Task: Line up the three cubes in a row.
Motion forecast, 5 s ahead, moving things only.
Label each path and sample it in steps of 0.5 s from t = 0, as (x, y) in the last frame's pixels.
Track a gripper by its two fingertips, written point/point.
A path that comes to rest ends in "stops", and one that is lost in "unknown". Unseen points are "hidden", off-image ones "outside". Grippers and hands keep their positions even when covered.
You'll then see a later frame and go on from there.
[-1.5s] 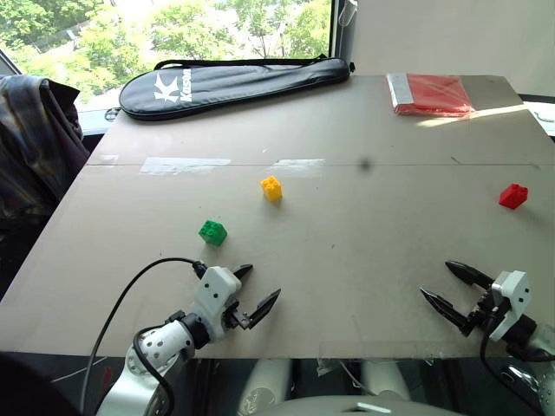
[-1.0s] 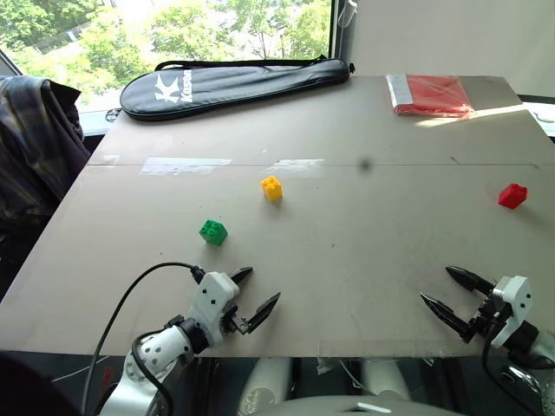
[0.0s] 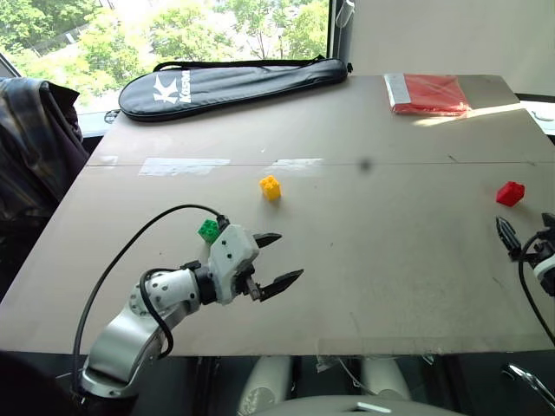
red cube: (510, 193) (508, 192) (506, 190) (506, 190) (504, 190) (510, 186) (517, 184) (486, 205) (423, 227) (394, 244) (400, 246)
left gripper: (282, 236)/(304, 270) (296, 220)/(317, 257) (310, 205)/(330, 244) (309, 206)/(330, 245) (308, 208)/(330, 246) (306, 207)/(328, 245) (304, 208)/(325, 245) (297, 216)/(319, 252) (293, 229)/(311, 268) (291, 233)/(305, 275) (292, 234)/(305, 278)
right gripper: (543, 214)/(497, 217) (528, 198)/(494, 204) (513, 182)/(491, 192) (509, 183)/(497, 193) (510, 183)/(499, 192) (512, 179)/(499, 191) (516, 179)/(504, 188) (495, 209)/(476, 210) (431, 222)/(420, 237) (399, 233)/(396, 256) (404, 233)/(401, 257)

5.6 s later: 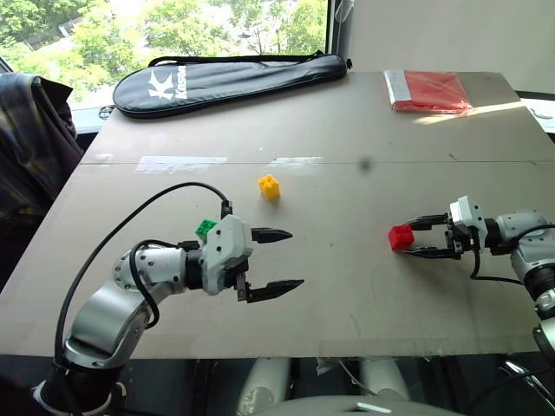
green cube: (210, 231) (210, 231) (210, 231) (210, 231) (211, 232) (218, 232) (276, 225) (336, 225) (353, 229) (357, 231) (361, 234)
left gripper: (293, 235)/(304, 281) (281, 230)/(296, 271) (229, 209)/(261, 229) (185, 228)/(222, 240) (194, 224)/(229, 234) (208, 228)/(232, 231) (273, 217)/(286, 231) (338, 215)/(344, 234) (356, 218)/(361, 240) (362, 219)/(366, 247) (367, 220)/(371, 253)
right gripper: (404, 224)/(401, 251) (402, 209)/(404, 250) (416, 190)/(416, 234) (434, 205)/(436, 246) (437, 204)/(442, 247) (436, 200)/(442, 244) (431, 199)/(437, 241) (424, 192)/(428, 232) (422, 188)/(424, 226) stops

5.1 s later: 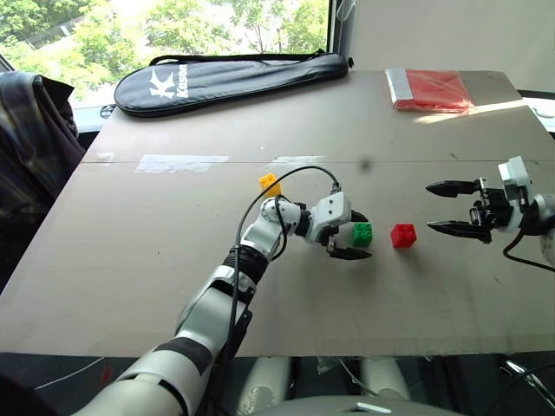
yellow cube: (270, 186) (270, 186) (270, 186) (270, 186) (271, 187) (275, 187) (293, 204) (311, 221) (321, 231) stops
left gripper: (369, 220)/(372, 255) (328, 206)/(340, 237) (277, 188)/(298, 214) (257, 181)/(282, 202) (263, 180)/(285, 197) (267, 185)/(283, 195) (286, 200)/(299, 213) (306, 214)/(315, 230) (317, 222)/(324, 241) (316, 222)/(323, 241) (317, 216)/(320, 249)

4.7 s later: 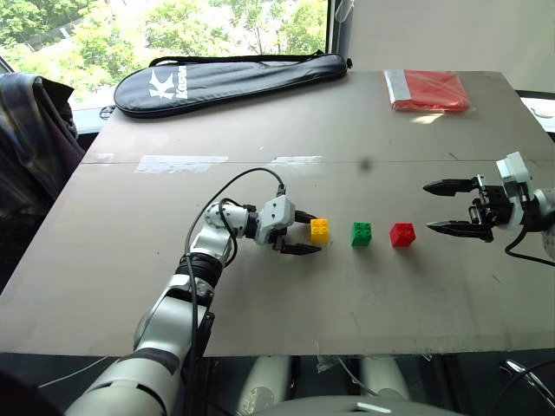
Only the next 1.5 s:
left gripper: (317, 218)/(322, 249) (317, 214)/(319, 249) (295, 205)/(303, 244) (266, 234)/(288, 263)
right gripper: (422, 187)/(426, 224) (423, 186)/(427, 224) (427, 190)/(430, 227) (435, 175)/(431, 214)

